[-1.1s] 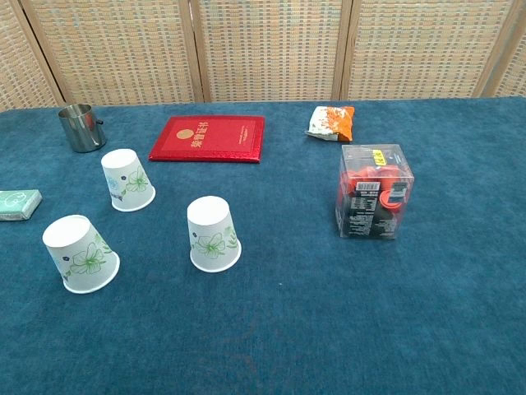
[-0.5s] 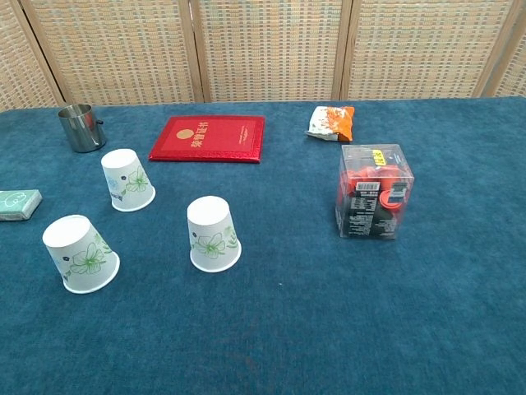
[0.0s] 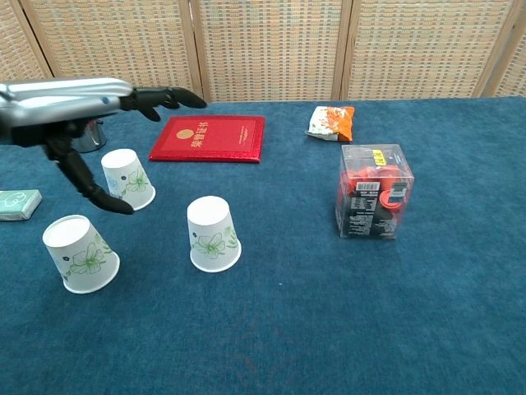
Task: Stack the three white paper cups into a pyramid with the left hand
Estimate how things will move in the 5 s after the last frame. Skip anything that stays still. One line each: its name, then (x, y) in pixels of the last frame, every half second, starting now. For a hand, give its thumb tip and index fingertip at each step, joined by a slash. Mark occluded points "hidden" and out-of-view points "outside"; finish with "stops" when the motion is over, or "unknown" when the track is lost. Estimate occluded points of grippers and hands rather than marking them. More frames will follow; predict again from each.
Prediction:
white floral paper cup: (213, 235) (213, 235) (211, 234) (193, 235) (151, 242) (133, 253) (127, 256) stops
white floral paper cup: (81, 254) (81, 254) (81, 254) (81, 254) (78, 255) (73, 255) (68, 256) stops
left robot hand: (132, 211)/(205, 105) (193, 231)/(244, 165) (201, 241)/(229, 198) (186, 241)/(203, 203) (141, 250)/(160, 212) (120, 262)/(149, 213) (111, 245)/(172, 153) (111, 177)/(156, 86) (109, 184)/(145, 109) (124, 188)/(143, 146) (129, 177)/(134, 149)

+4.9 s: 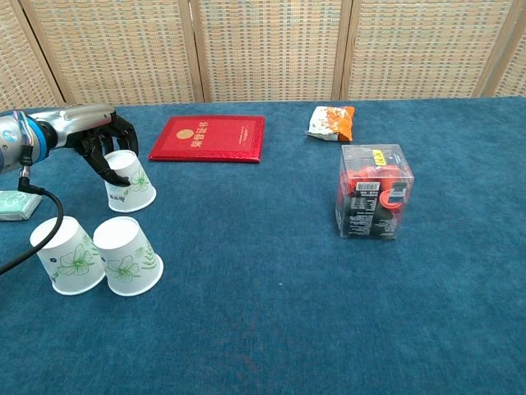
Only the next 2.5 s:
white floral paper cup: (127, 182) (127, 146) (54, 170) (62, 196) (68, 205) (71, 207)
left robot hand: (130, 184)/(135, 156) (125, 149)/(131, 118) (37, 176)/(66, 137) (44, 205)/(76, 163) (50, 215)/(85, 176) (42, 194)/(105, 100)

